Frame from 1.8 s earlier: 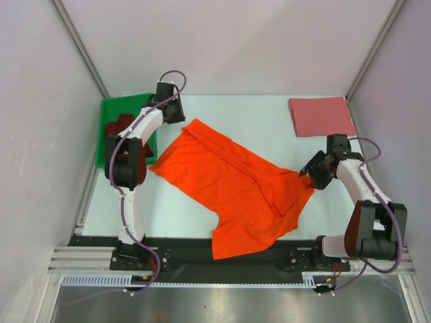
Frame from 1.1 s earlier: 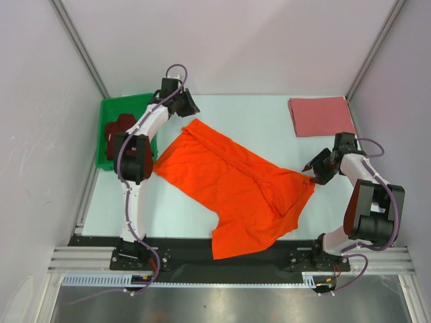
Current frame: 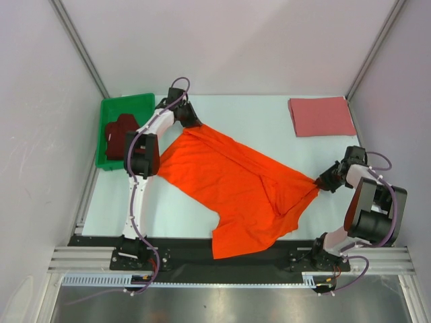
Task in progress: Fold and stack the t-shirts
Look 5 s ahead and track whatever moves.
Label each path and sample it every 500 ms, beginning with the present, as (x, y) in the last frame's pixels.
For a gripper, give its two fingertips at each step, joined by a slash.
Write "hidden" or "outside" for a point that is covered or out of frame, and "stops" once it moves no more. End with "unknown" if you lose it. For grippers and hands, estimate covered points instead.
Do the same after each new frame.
robot's left gripper: (200, 125)/(201, 125) (187, 118)/(197, 113) (179, 127)/(187, 124) (183, 141)/(190, 135) (183, 138)/(190, 133) (186, 132)/(186, 132) (184, 138)/(185, 138) (183, 139)/(185, 138) (183, 139)/(185, 138) (183, 139)/(185, 138) (178, 142)/(187, 138)
robot's right gripper: (315, 183)/(316, 185) (310, 168)/(321, 178) (272, 168)/(281, 171) (267, 170)/(277, 174) (260, 174)/(270, 177) (260, 176)/(270, 179) (263, 177)/(273, 179) (266, 179)/(273, 180) (268, 180)/(269, 180) (256, 186)/(256, 186) (243, 191)/(252, 192)

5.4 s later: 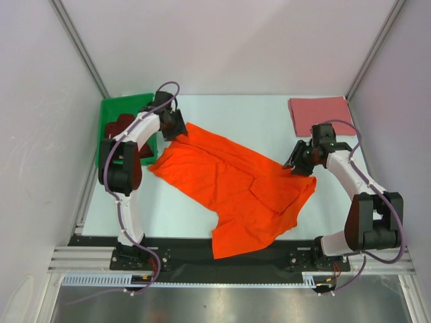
orange t-shirt: (235, 189) (235, 189) (235, 189) (235, 189) (235, 189) (237, 187) (241, 182) (244, 180) stops
robot's left gripper: (176, 139)/(186, 135) (198, 129)/(200, 128) (206, 131)/(208, 130) (200, 132)/(204, 129) (194, 135)/(199, 132) (199, 128)/(203, 125) (196, 126)/(204, 118) (178, 113)/(189, 107) (167, 153)/(176, 148) (159, 164)/(168, 159) (158, 169)/(167, 163)
robot's right gripper: (283, 168)/(291, 172) (295, 176)/(296, 177) (299, 196)/(300, 196) (306, 176)/(307, 177) (304, 184)/(305, 186) (307, 181)/(308, 183) (321, 162)/(327, 166) (270, 160)/(286, 160) (230, 238)/(239, 230) (226, 252)/(233, 244) (232, 254)/(238, 247)

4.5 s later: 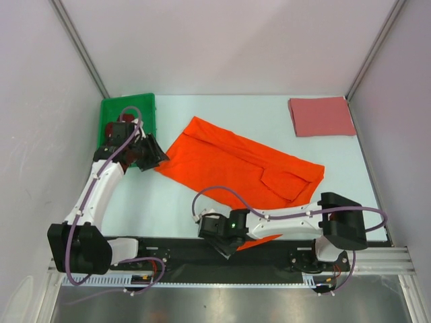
orange t-shirt: (244, 180) (244, 180) (244, 180) (244, 180) (245, 180) (246, 181) (246, 181) (246, 179) (247, 175) (247, 171) (248, 169)
robot's left gripper: (159, 164)/(168, 159) (158, 169)/(167, 163) (158, 168)/(167, 163) (149, 173)/(163, 164) (152, 180)/(162, 173) (152, 180)/(160, 174) (151, 177)/(158, 170) (155, 170)/(155, 170) (159, 152)/(159, 152) (167, 142)/(167, 142) (173, 139)/(173, 139)
robot's right gripper: (226, 252)/(233, 244) (232, 254)/(238, 247) (234, 250)/(237, 246) (237, 246)/(237, 246) (250, 251)/(250, 251) (258, 251)/(258, 251) (261, 250)/(261, 250) (265, 246)/(265, 246) (280, 211)/(280, 211) (292, 192)/(292, 192) (300, 182)/(300, 182)

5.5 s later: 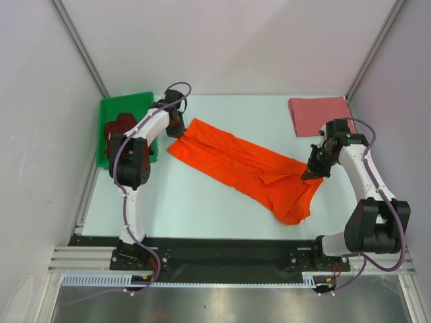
robot's left gripper: (180, 137)/(180, 137) (183, 133)/(183, 133) (182, 134)/(186, 134) (168, 130)/(184, 126) (180, 141)/(194, 138) (180, 141)/(195, 138) (180, 147)/(194, 144) (178, 146)/(193, 143) (178, 146)/(192, 143) (178, 148)/(193, 145) (184, 147)/(196, 145)
robot's right gripper: (303, 178)/(303, 178) (304, 172)/(304, 172) (305, 171)/(305, 171) (305, 166)/(305, 166) (299, 158)/(299, 158) (296, 158)/(304, 160) (270, 161)/(286, 164) (268, 168)/(273, 170) (265, 160)/(265, 160) (259, 156)/(270, 158) (288, 193)/(300, 199)

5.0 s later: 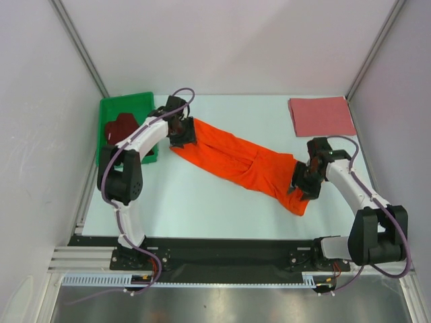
robot's left gripper: (184, 147)/(196, 145) (191, 148)/(196, 147) (187, 145)/(192, 144) (187, 145)/(192, 144) (187, 145)/(193, 144) (183, 148)/(193, 145) (181, 140)/(192, 136) (181, 127)/(194, 124) (179, 135)/(192, 133) (191, 123)/(204, 124) (186, 136)/(198, 139)
robot's right gripper: (288, 193)/(300, 199) (289, 206)/(299, 213) (291, 206)/(301, 212) (296, 210)/(297, 211) (306, 215)/(306, 215) (304, 190)/(316, 199) (313, 171)/(322, 179) (317, 173)/(323, 178) (318, 165)/(329, 173) (286, 157)/(302, 162) (279, 174)/(295, 177)

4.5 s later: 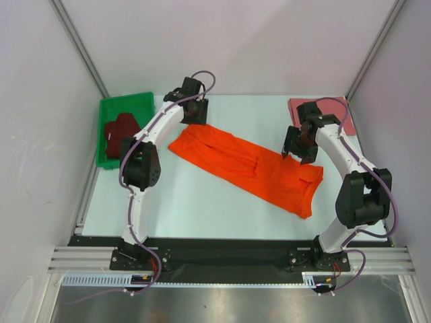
orange t-shirt: (250, 167) (250, 167) (250, 167) (250, 167) (250, 167) (250, 167) (250, 168) (245, 170) (236, 169) stops
robot's left gripper: (191, 124)/(203, 125) (186, 136)/(198, 139) (184, 135)/(199, 138) (184, 135)/(199, 138) (183, 125)/(198, 127) (186, 132)/(201, 134) (186, 139)/(199, 142) (186, 169)/(200, 172) (194, 207)/(209, 209) (201, 201)/(218, 202) (221, 151)/(234, 151)
robot's right gripper: (285, 158)/(301, 163) (279, 175)/(295, 178) (279, 176)/(295, 180) (276, 177)/(292, 180) (277, 177)/(293, 180) (279, 176)/(295, 178) (277, 175)/(292, 176) (270, 169)/(284, 167) (239, 142)/(252, 140) (232, 133)/(246, 131) (275, 106)/(295, 111)

